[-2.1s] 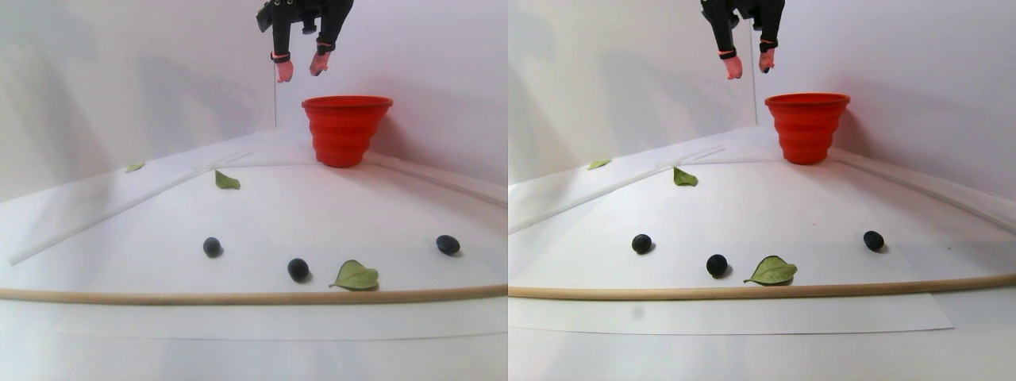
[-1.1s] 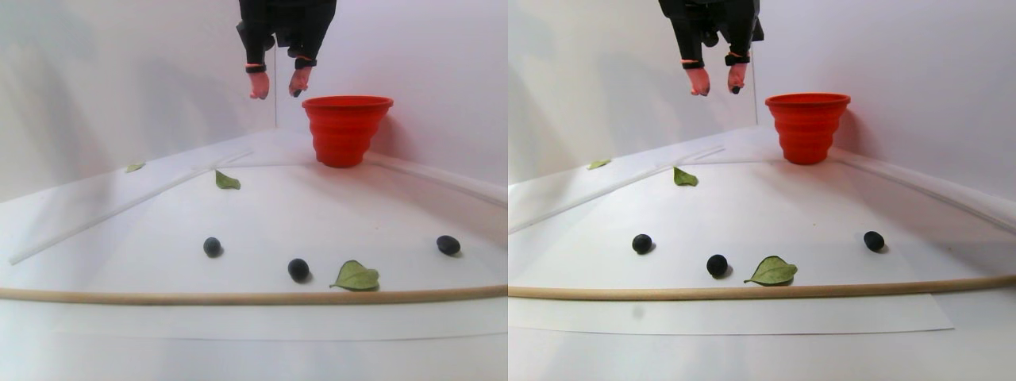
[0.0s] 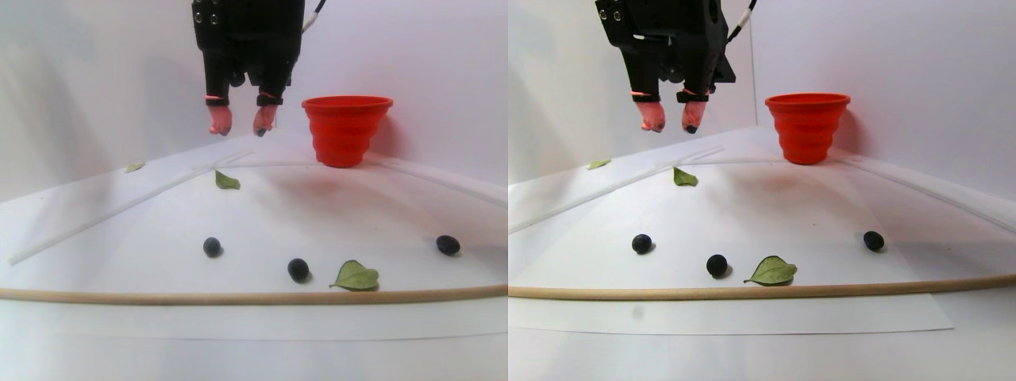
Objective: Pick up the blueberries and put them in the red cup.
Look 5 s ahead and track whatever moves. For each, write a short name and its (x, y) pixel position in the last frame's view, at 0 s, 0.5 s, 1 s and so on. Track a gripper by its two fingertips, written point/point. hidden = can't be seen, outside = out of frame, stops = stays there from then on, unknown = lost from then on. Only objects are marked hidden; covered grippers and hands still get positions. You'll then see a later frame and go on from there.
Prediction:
black gripper with pink fingertips: (221, 133)/(259, 135) (211, 159)/(252, 160) (203, 179)/(246, 182) (199, 200)/(242, 204) (195, 219)/(238, 224) (191, 231)/(234, 235) (189, 237)/(230, 241) (185, 240)/(226, 245) (189, 241)/(230, 246) (189, 249)/(230, 253) (189, 257)/(230, 261)

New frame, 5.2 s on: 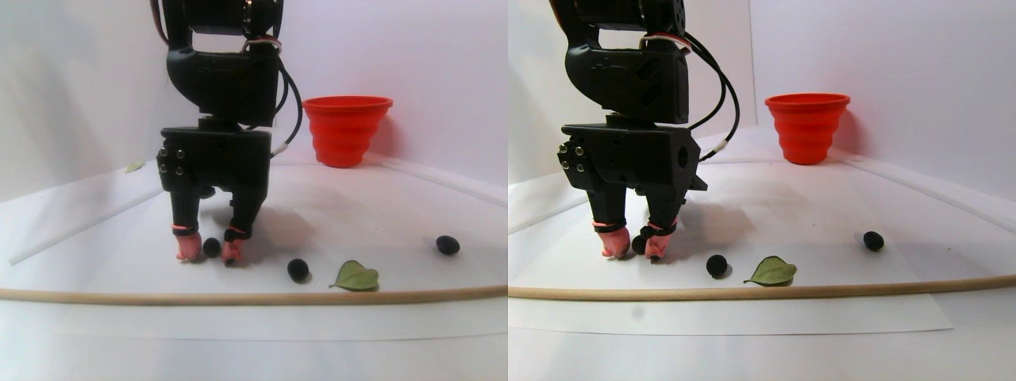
dark blueberry: (211, 248) (211, 248) (211, 248) (214, 248) (216, 244) (227, 222) (246, 194) (264, 167) (282, 142) (299, 120) (316, 98)
black gripper with pink fingertips: (189, 260)/(230, 264) (189, 260)/(230, 264) (190, 256)/(230, 259) (197, 256)/(230, 259) (199, 251)/(232, 254) (212, 228)/(243, 231) (230, 201)/(261, 203) (248, 175)/(278, 174) (266, 151)/(295, 149) (284, 130)/(311, 128) (302, 110)/(327, 106)

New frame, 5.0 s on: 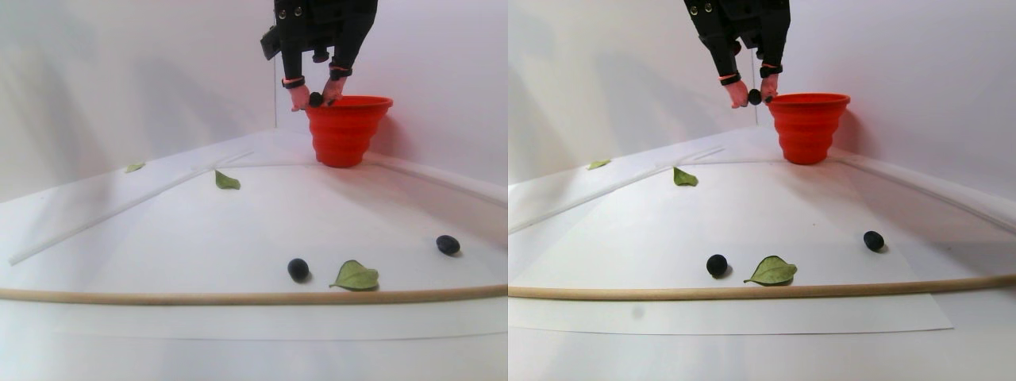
dark blueberry: (316, 98) (325, 95) (335, 92) (345, 89) hidden hidden hidden hidden hidden hidden hidden
black gripper with pink fingertips: (302, 110)/(327, 106) (312, 106)/(336, 103) (322, 102)/(345, 99) (332, 98)/(354, 95) (327, 100)/(355, 95) (324, 93)/(355, 89) (318, 90)/(350, 85) (309, 91)/(343, 86) (300, 92)/(336, 87) (286, 102)/(329, 99) (279, 112)/(324, 109)

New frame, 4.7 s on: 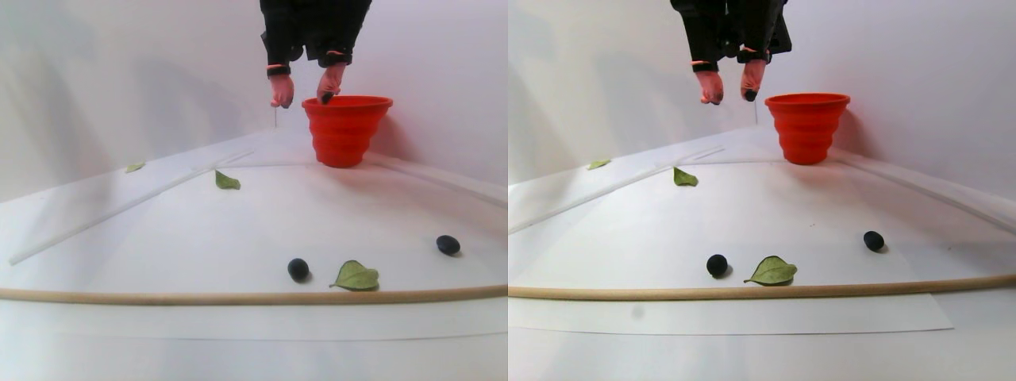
black gripper with pink fingertips: (281, 106)/(325, 103) (278, 116)/(322, 113) (276, 143)/(324, 140) (276, 165)/(324, 165) (276, 190)/(324, 190) (276, 218)/(328, 221) (277, 235)/(329, 240) (277, 244)/(329, 249) (273, 249)/(325, 254) (271, 259)/(324, 265) (271, 270)/(324, 276)

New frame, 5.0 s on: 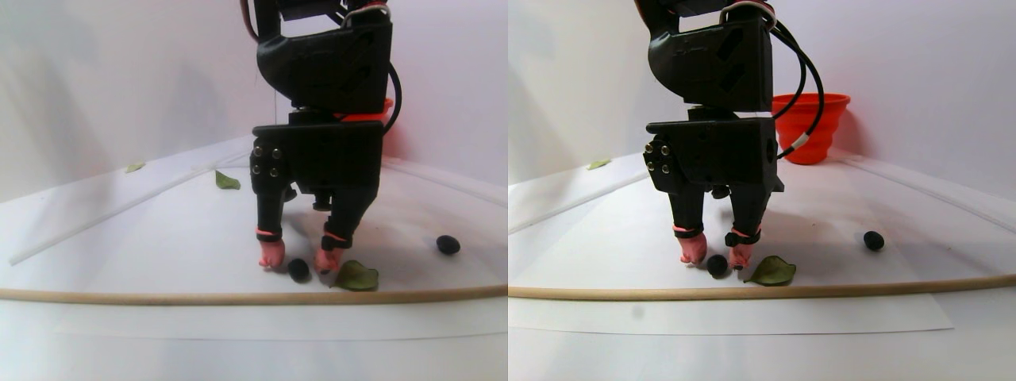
dark blueberry: (299, 270) (298, 271) (298, 272) (299, 265) (302, 246) (310, 222) (322, 194) (334, 166) (342, 142) (344, 123) (343, 105)
black gripper with pink fingertips: (271, 270)/(324, 276) (273, 275)/(321, 281) (275, 277)/(317, 282) (279, 271)/(318, 274) (281, 251)/(321, 254) (289, 227)/(329, 229) (302, 200)/(340, 200) (316, 172)/(352, 171) (325, 148)/(359, 146) (328, 129)/(359, 126) (330, 113)/(356, 108)

